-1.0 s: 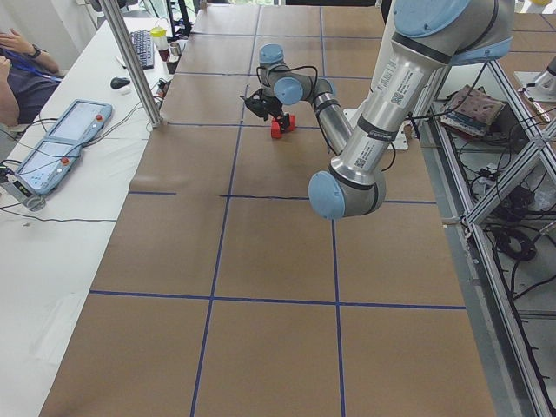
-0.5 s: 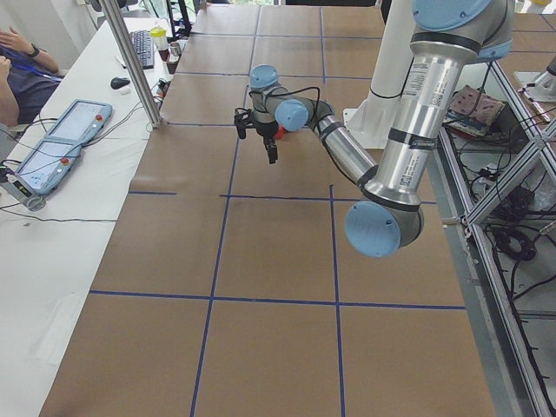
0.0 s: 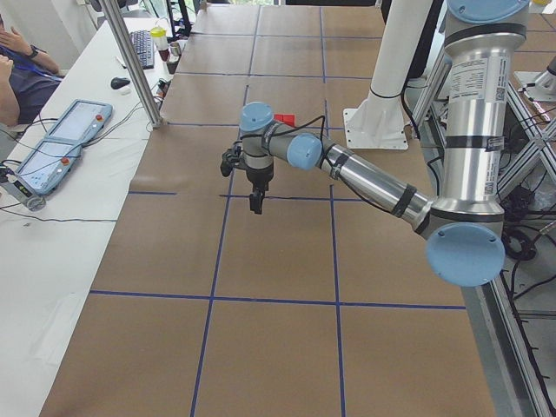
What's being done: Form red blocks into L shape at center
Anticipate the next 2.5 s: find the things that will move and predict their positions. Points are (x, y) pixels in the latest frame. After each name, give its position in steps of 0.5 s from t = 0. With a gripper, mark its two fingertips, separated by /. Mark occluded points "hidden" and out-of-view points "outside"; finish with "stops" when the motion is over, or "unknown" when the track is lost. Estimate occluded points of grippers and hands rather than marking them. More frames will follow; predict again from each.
robot's left gripper: (259, 213)/(265, 191) (265, 277)/(274, 249) (278, 320)/(286, 287) (279, 319)/(287, 287) (278, 318)/(286, 286) (275, 317)/(284, 284)

